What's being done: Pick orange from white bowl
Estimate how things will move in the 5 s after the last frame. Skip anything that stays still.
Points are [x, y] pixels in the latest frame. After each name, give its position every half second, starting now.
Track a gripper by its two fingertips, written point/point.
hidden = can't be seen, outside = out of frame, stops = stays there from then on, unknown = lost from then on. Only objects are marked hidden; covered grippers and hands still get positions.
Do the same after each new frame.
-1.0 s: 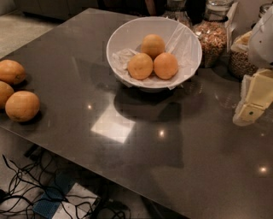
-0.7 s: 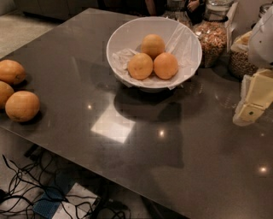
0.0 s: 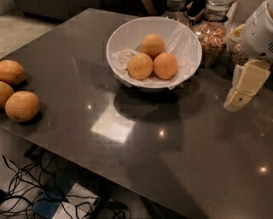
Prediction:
robot gripper: [228, 108]/[225, 39] [212, 95]/[209, 31] [199, 86]/[195, 27] [195, 84]/[194, 27] [187, 80]/[195, 22] [176, 77]/[188, 25] [168, 78]/[180, 30] [164, 76]/[174, 36] [162, 77]/[171, 39] [162, 78]/[171, 43] [161, 80]/[170, 47]

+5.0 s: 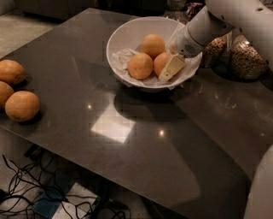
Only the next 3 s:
orange: [165, 66] [166, 66] [166, 65] [166, 65] [166, 65] [167, 62] [169, 59]
robot gripper: [161, 80]/[170, 47] [159, 81]/[169, 50] [159, 77]/[168, 53] [159, 77]/[168, 53] [159, 77]/[168, 53] [162, 75]/[168, 49] [165, 72]/[169, 45]

